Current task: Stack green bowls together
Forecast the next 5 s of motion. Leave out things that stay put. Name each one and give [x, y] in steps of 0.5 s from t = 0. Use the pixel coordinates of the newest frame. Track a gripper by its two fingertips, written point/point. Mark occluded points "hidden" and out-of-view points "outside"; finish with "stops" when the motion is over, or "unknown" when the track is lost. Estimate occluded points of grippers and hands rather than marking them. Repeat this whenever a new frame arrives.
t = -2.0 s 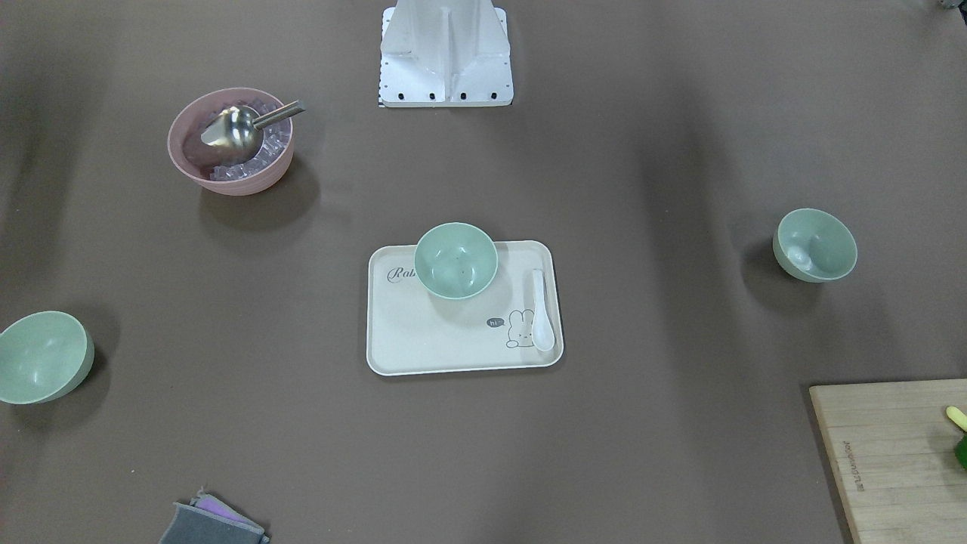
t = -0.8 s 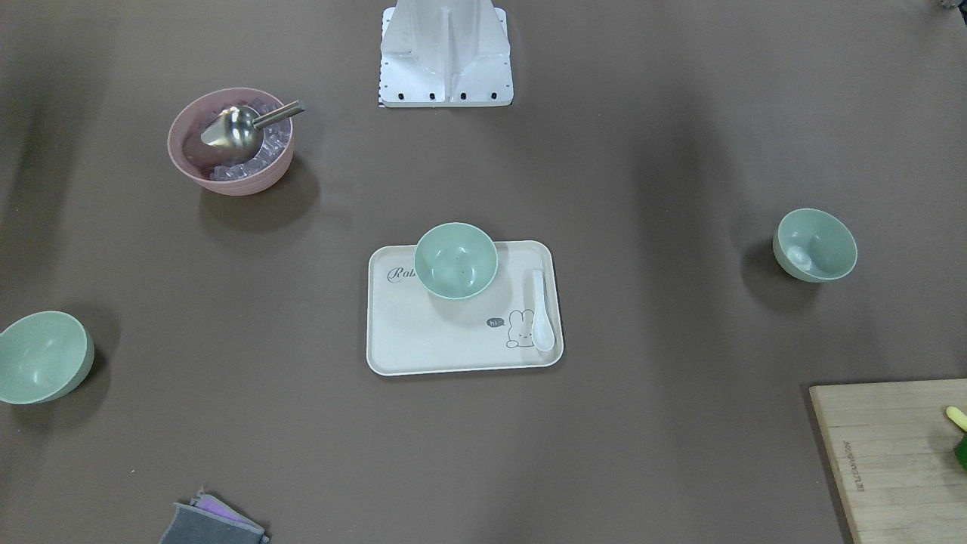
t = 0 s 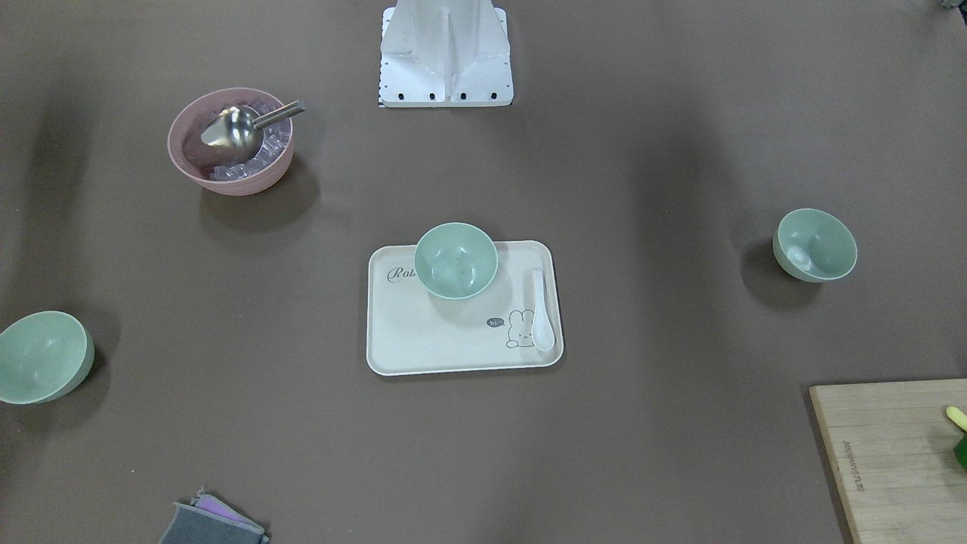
green bowl: [814, 245] [814, 245] [814, 245] [814, 245] [814, 245] [814, 245] [812, 245] [811, 245] [809, 246] [791, 247] [723, 250]
robot's left gripper: outside outside outside/[922, 218] [924, 259]/[871, 248] [889, 262]/[846, 250] [863, 261]/[842, 255] [854, 261]/[846, 258] [851, 263]/[845, 261] [851, 263]/[844, 261] [846, 263]/[844, 262] [814, 266]/[812, 265]
robot's right gripper: outside outside outside stops

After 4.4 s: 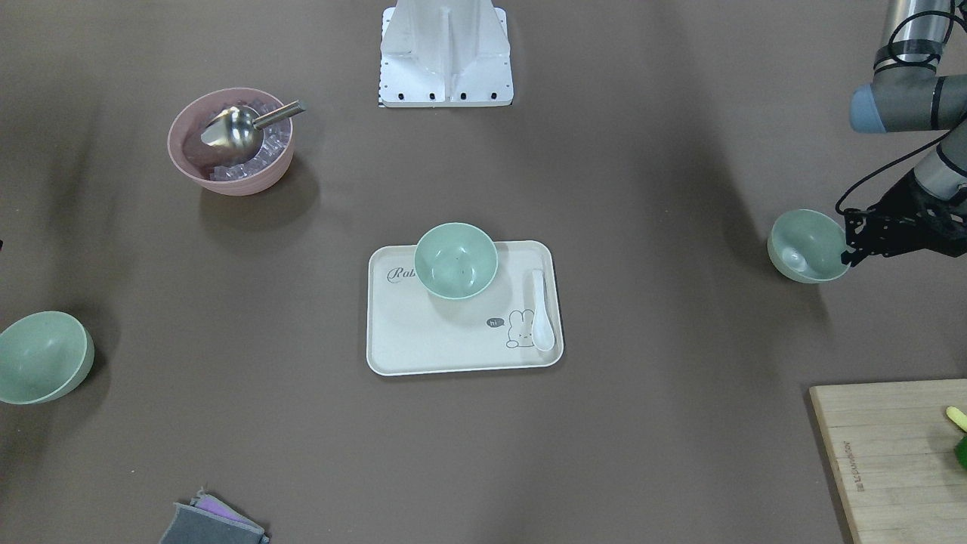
green bowl: [808, 246] [740, 249] [672, 252] [595, 251] [501, 243] [461, 255] stops
robot's left gripper: [849, 263]/[844, 262] [824, 265]/[822, 264] [756, 263]/[754, 262] [637, 263]/[636, 262] [541, 248]/[539, 247] [505, 256]/[503, 256] [498, 252]/[496, 252] stops

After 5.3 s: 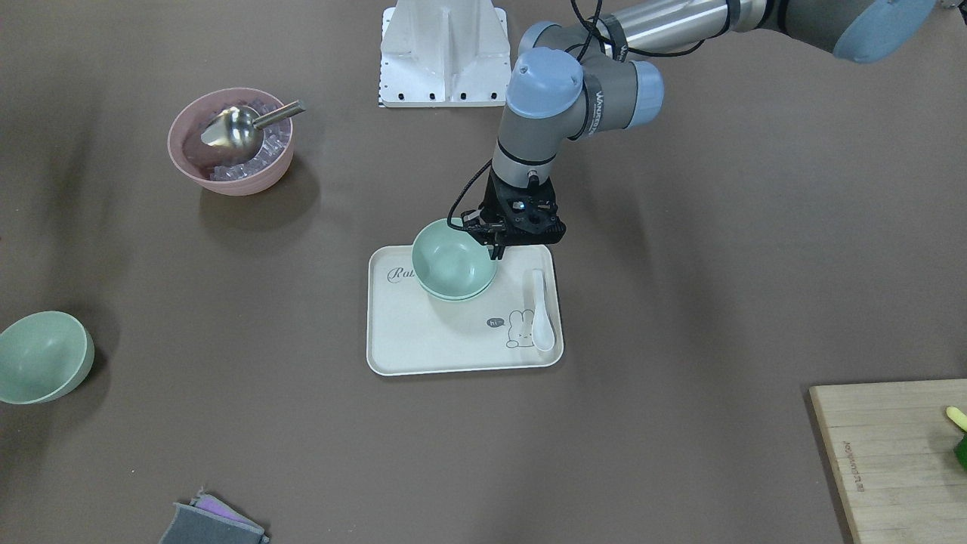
green bowl: [41, 357] [41, 357] [41, 357] [41, 357] [41, 357] [41, 357] [41, 357] [41, 357] [50, 355] [64, 353] [79, 351]
robot's left gripper: [496, 258]/[494, 258] [493, 257]/[491, 257] [507, 260]/[472, 258] [551, 250]/[499, 242] [738, 241]/[685, 224] [894, 211]/[840, 192] [928, 204]/[874, 187] stops
robot's right gripper: [1, 246]/outside [1, 246]/outside [1, 246]/outside outside [1, 283]/outside outside outside [14, 354]/outside [21, 352]/outside [15, 352]/outside [25, 357]/[22, 357]

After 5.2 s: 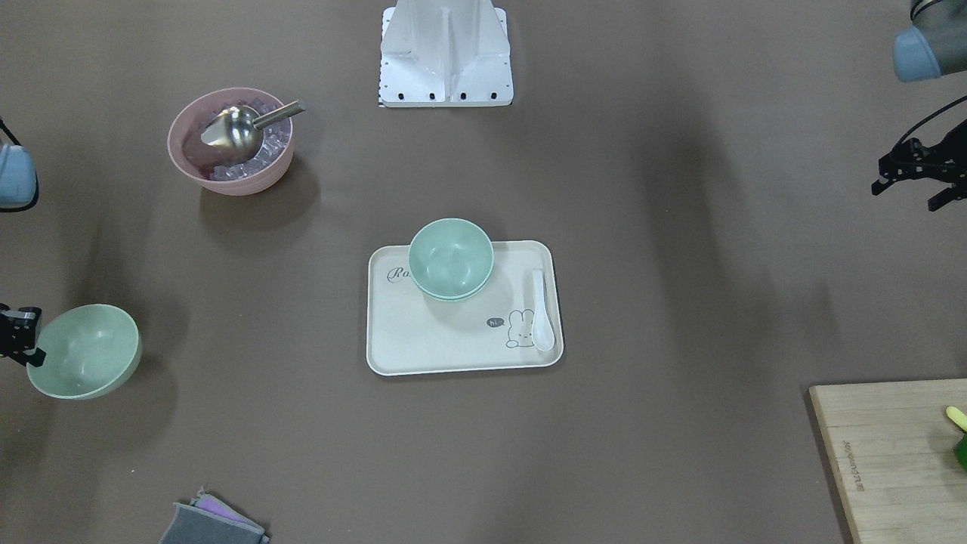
green bowl: [85, 351] [189, 331] [291, 293] [380, 262] [432, 250] [453, 246] stops
robot's left gripper: [928, 207]/[876, 192] [932, 205]/[880, 192] outside/[935, 176] outside stops
robot's right gripper: [44, 360]/[40, 361] [152, 353]/[149, 354] [270, 307]/[267, 308] [344, 271]/[341, 271] [401, 251]/[398, 251] [416, 257]/[414, 257] stops

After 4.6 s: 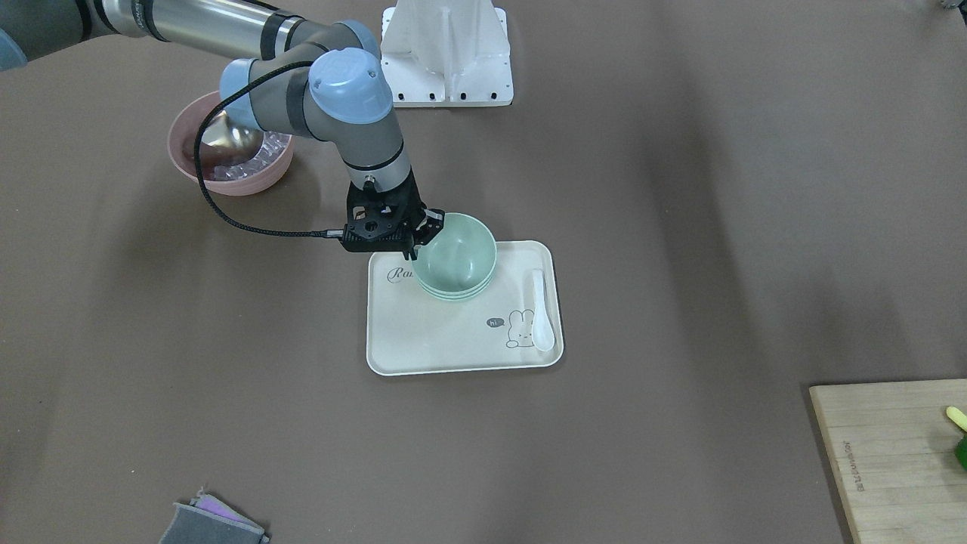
robot's right gripper: [415, 259]/[412, 259] [422, 258]/[406, 259] [424, 261]/[370, 265] [304, 289]/[243, 301] [72, 289]/outside outside outside outside outside outside outside

